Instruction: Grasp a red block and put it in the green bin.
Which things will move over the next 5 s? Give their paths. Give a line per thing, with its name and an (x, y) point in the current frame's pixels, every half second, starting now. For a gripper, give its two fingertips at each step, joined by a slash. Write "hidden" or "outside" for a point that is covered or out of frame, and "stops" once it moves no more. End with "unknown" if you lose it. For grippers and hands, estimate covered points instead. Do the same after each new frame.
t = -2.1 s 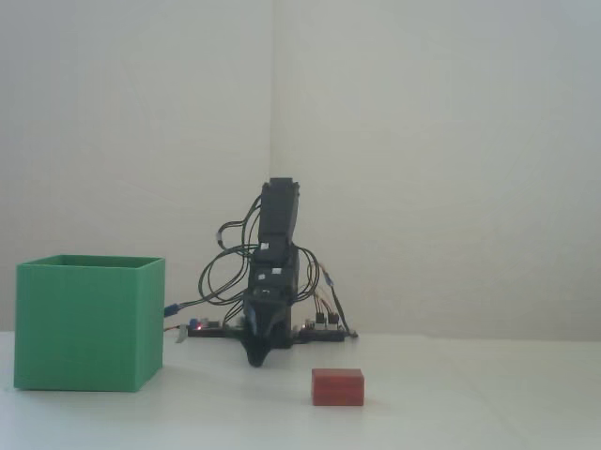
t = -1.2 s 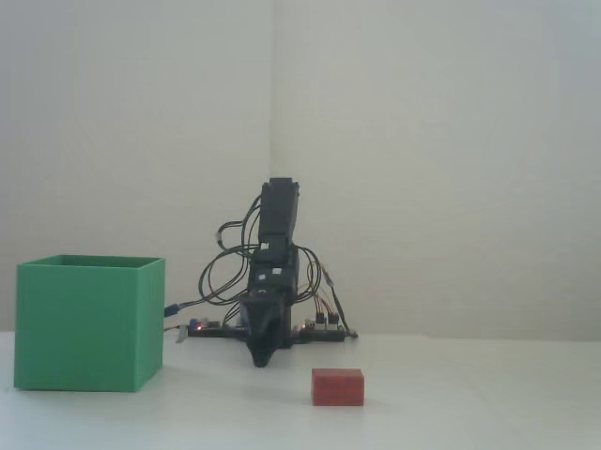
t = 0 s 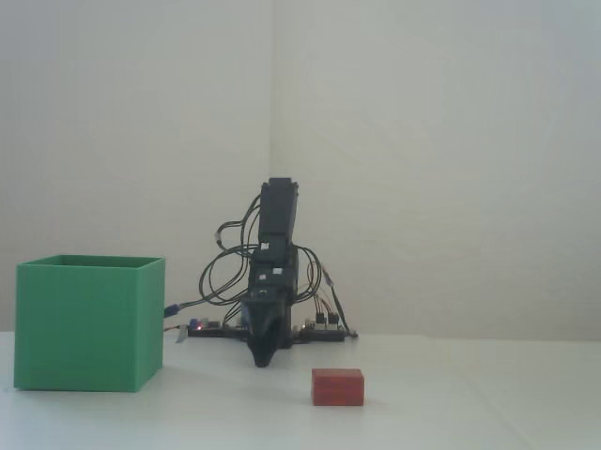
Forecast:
black robot gripper: (262, 365)/(263, 363) (272, 332)/(270, 334) (297, 274)/(288, 281) (314, 303)/(305, 305) (328, 315)/(323, 313) (325, 322)/(325, 318) (312, 345)/(314, 340) (315, 366)/(316, 359) (330, 366)/(329, 359) (345, 369)/(336, 364) (344, 386)/(336, 378)

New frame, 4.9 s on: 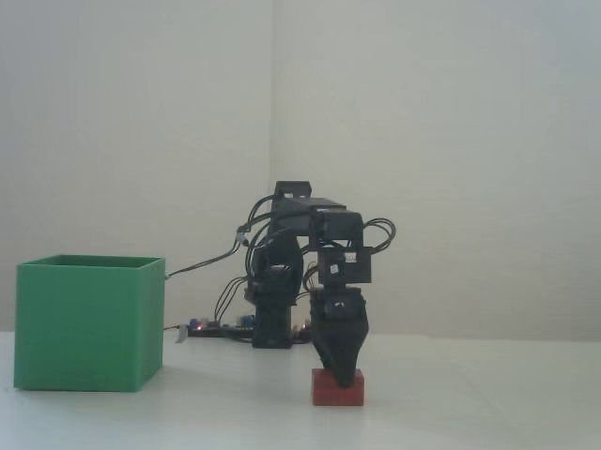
red block: (338, 387) (338, 387) (326, 338) (217, 222) (114, 202) (87, 227) hidden hidden hidden hidden hidden
black robot gripper: (345, 384)/(336, 376) (340, 395)/(336, 385) (325, 345)/(322, 338) (207, 217)/(232, 223) (98, 192)/(131, 215) (72, 216)/(106, 232) (83, 193)/(116, 222) (110, 176)/(136, 209) (205, 143)/(224, 182) (223, 192)/(242, 229) (246, 278)/(261, 300)

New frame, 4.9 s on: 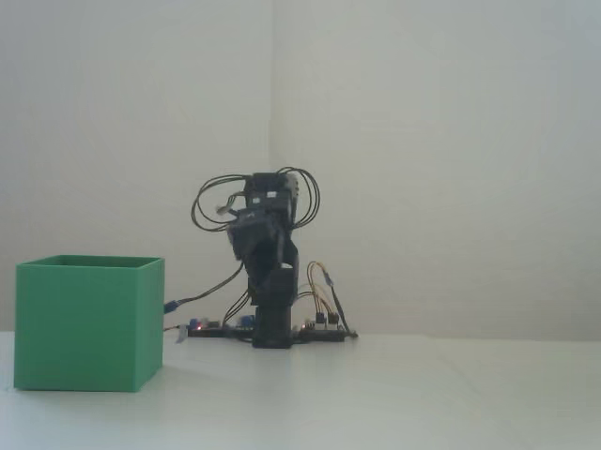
black robot gripper: (241, 258)/(259, 286) (266, 358)/(269, 356) (275, 364)/(276, 361) (267, 365)/(269, 362) stops

